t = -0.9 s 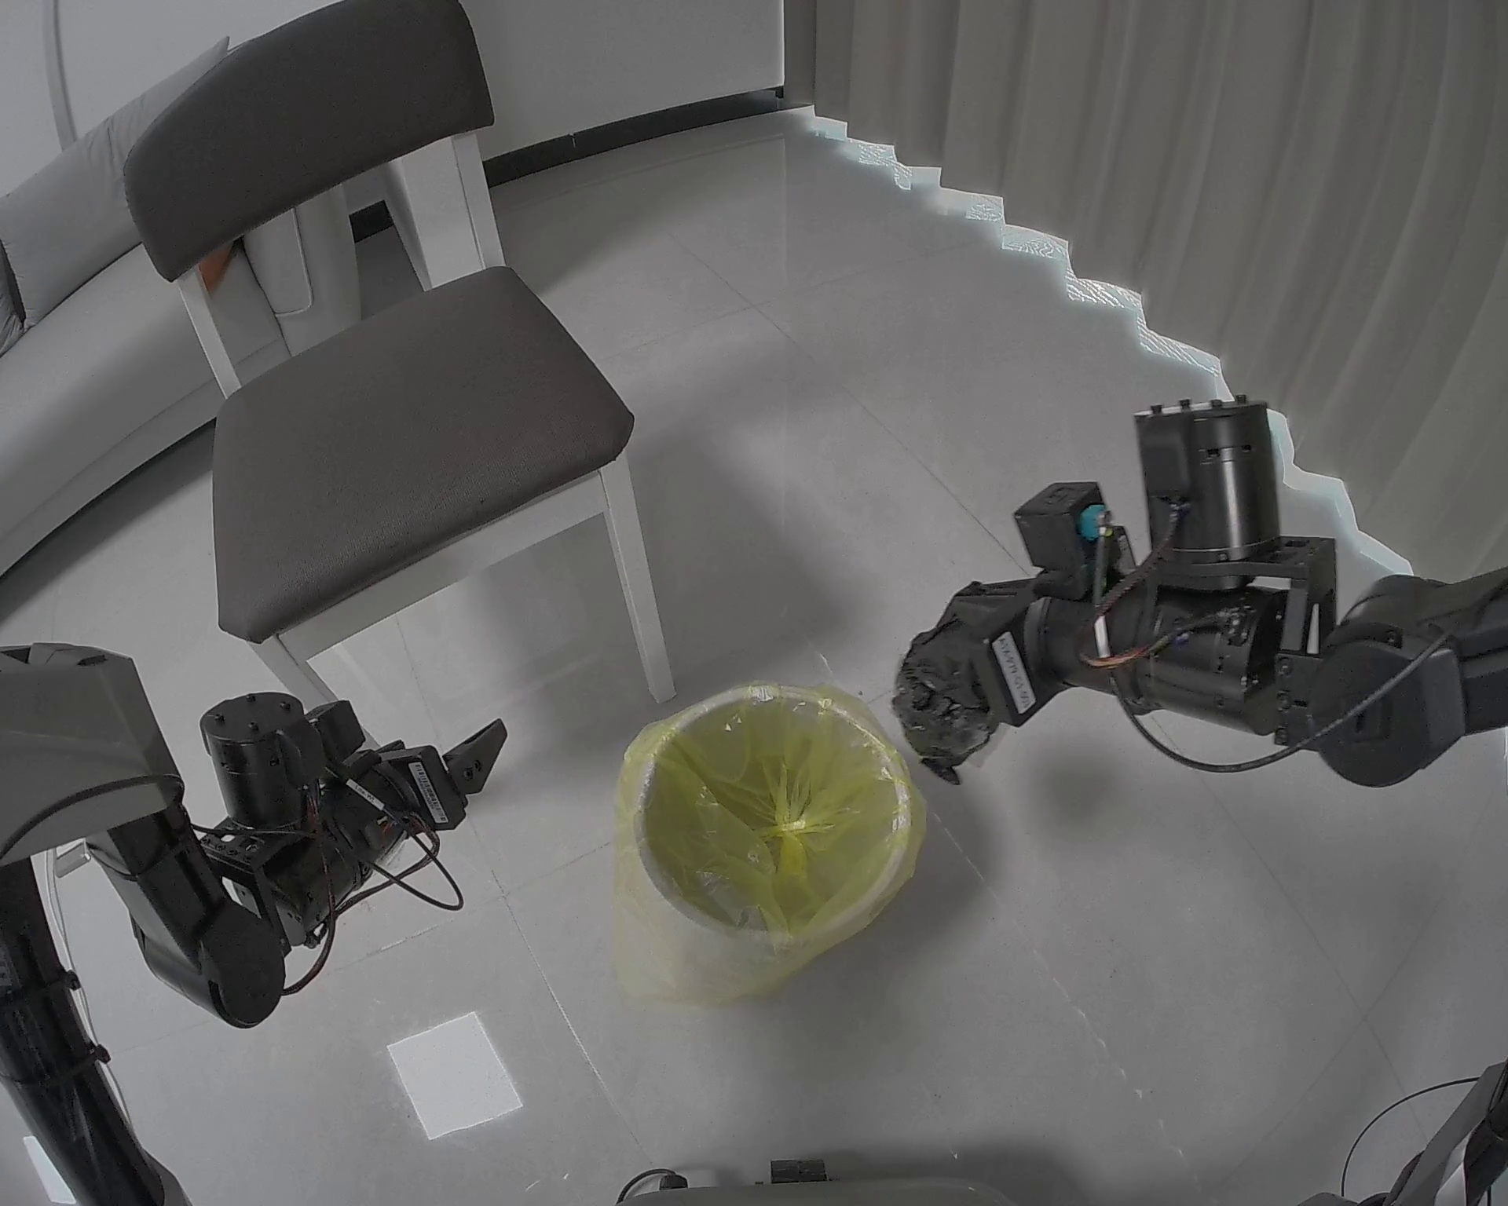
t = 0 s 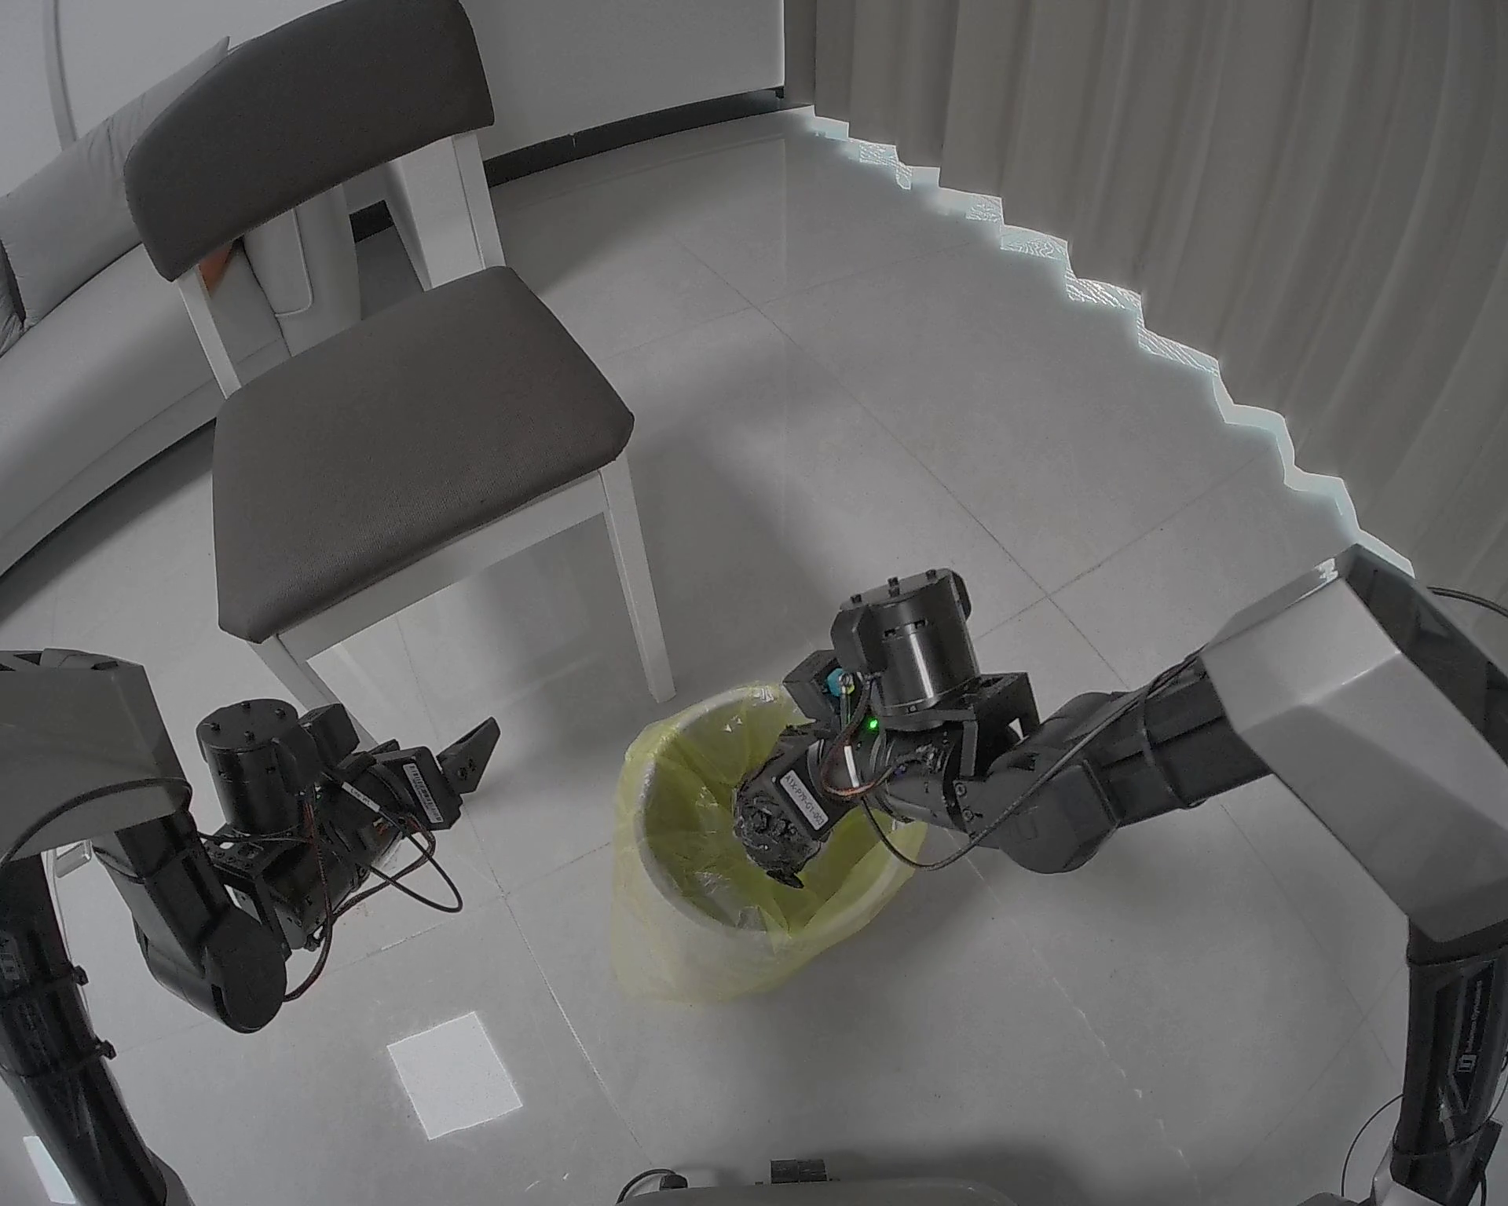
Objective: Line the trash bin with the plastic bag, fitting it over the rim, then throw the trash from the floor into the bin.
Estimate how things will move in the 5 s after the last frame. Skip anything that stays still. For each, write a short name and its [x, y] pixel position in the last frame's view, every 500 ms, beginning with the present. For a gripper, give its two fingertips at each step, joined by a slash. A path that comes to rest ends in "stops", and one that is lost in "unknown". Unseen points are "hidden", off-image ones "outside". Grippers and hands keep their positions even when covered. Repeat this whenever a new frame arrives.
crumpled black trash: [775, 829] [770, 853] [766, 862] [738, 871] [732, 874] [729, 874] [725, 874] stops
robot's left gripper: [402, 752]/[497, 736] [401, 770]/[495, 754] [401, 773]/[495, 757] [413, 796]/[505, 781] [427, 817]/[519, 803] [414, 819]/[506, 804] [413, 822]/[505, 808] [413, 822]/[505, 808] [413, 826]/[505, 812] [405, 819]/[499, 804] [418, 816]/[513, 802]
robot's right gripper: [787, 742]/[792, 738] [782, 795]/[786, 791] [753, 811]/[809, 769] [756, 787]/[849, 723] [822, 732]/[918, 675] [885, 711]/[975, 665] [903, 739]/[989, 696] [907, 772]/[989, 731] [963, 779]/[1046, 736] [920, 824]/[1006, 772] [911, 833]/[995, 783]

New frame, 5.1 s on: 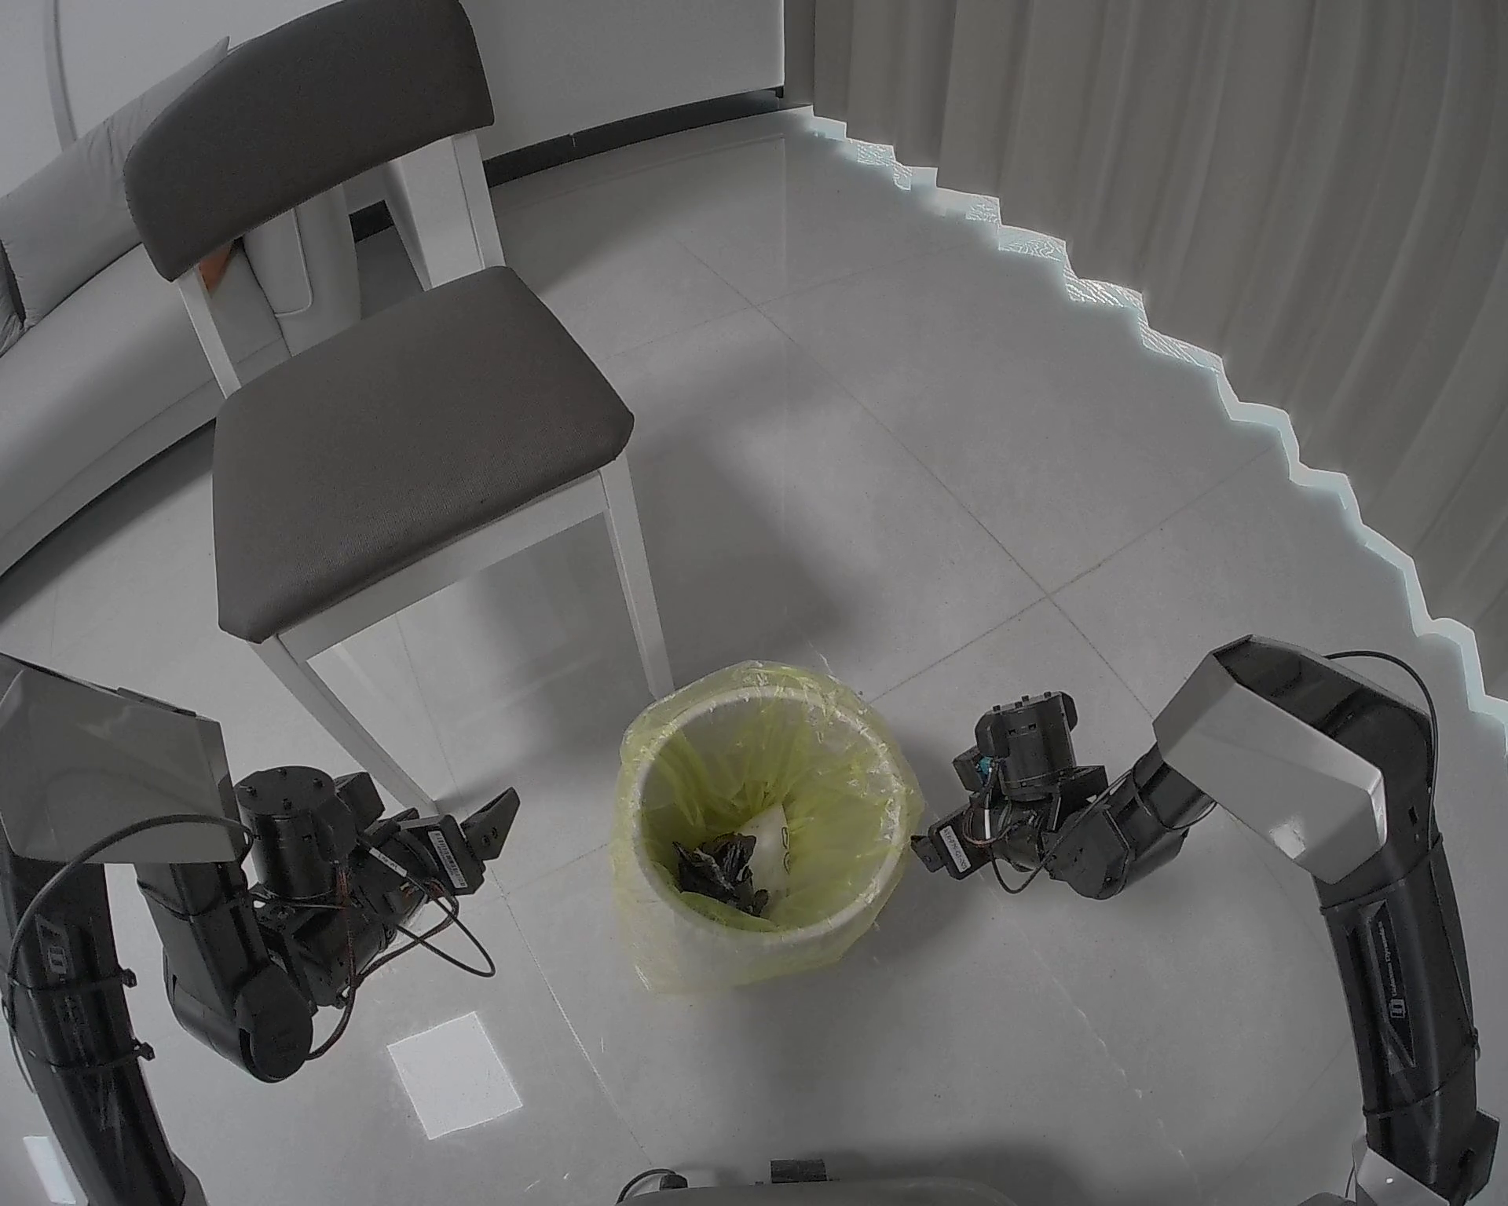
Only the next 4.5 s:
robot's left gripper: [420, 819]/[516, 806] [401, 805]/[497, 789] [314, 733]/[414, 722] [238, 780]/[341, 785] [132, 899]/[226, 935] [88, 998]/[179, 1039] [77, 998]/[176, 1044] [78, 999]/[177, 1046] [89, 1006]/[194, 1062] [110, 1023]/[219, 1085]
robot's right gripper: [917, 838]/[1000, 788] [991, 753]/[1085, 705] [1206, 638]/[1311, 603] [1428, 767]/outside [1496, 921]/outside [1464, 965]/outside [1445, 987]/outside [1439, 993]/outside [1432, 1000]/[1506, 960] [1425, 1007]/[1504, 958]

